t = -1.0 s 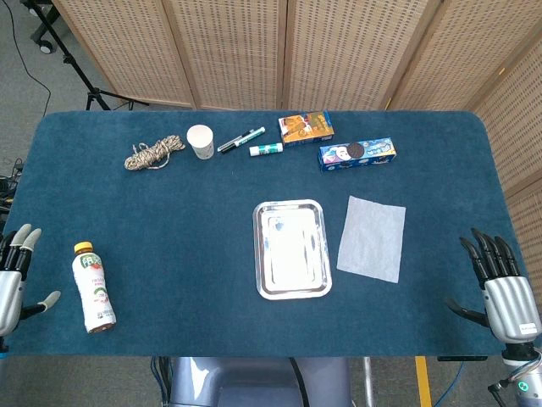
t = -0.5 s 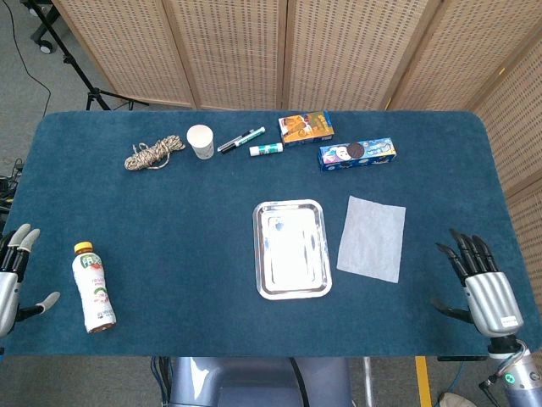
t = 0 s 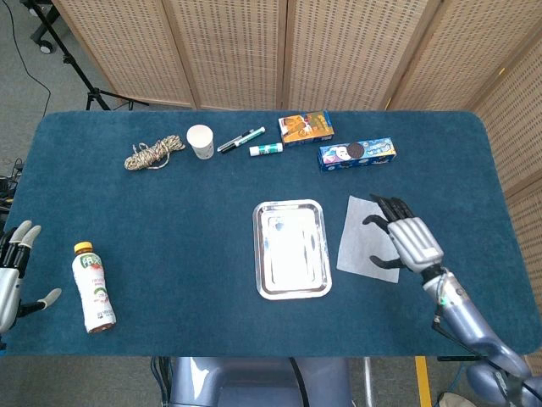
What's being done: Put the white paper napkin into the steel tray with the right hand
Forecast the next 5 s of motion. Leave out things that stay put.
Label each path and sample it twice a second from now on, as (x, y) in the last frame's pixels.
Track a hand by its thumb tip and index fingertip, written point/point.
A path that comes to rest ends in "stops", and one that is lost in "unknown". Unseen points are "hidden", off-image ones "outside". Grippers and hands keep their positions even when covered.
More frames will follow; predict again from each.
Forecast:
white paper napkin: (372, 239) (372, 239) (372, 239) (372, 239) (372, 239) (372, 239) (372, 239) (370, 238) (362, 236) (334, 235) (296, 240)
left robot hand: (59, 290)/(40, 226) (59, 284)/(38, 220) (57, 280)/(35, 217) (60, 279)/(39, 217) (64, 280)/(45, 218) (66, 281)/(49, 218) (68, 281)/(51, 218) (70, 282)/(54, 219) (70, 283)/(56, 221) (67, 287)/(51, 223) (58, 290)/(37, 224)
right robot hand: (371, 258)/(364, 222) (337, 225)/(327, 188) (330, 210)/(321, 182) (339, 206)/(326, 183) (347, 205)/(336, 189) (353, 203)/(345, 193) (356, 202)/(353, 196) (358, 201)/(356, 197) (353, 202)/(350, 197) (324, 205)/(319, 200) (281, 209)/(277, 204)

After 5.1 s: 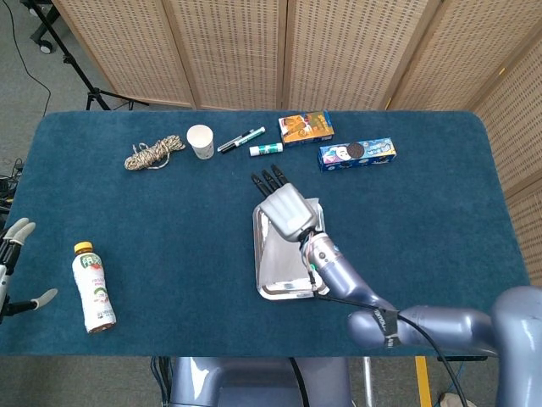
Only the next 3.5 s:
white paper napkin: (289, 241) (279, 247) (286, 249) (290, 249) stops
left robot hand: (56, 291)/(34, 225) (53, 291)/(30, 225) (55, 290)/(34, 224) (57, 290)/(37, 223) (59, 290)/(40, 224) (62, 291)/(44, 226) (67, 296)/(53, 230) (58, 304)/(40, 240)
right robot hand: (273, 210)/(268, 205) (263, 214)/(260, 209) (265, 215)/(262, 211) (265, 216)/(261, 211) (264, 224)/(252, 209) (263, 240)/(237, 206) (289, 251)/(263, 215) (380, 255)/(364, 209)

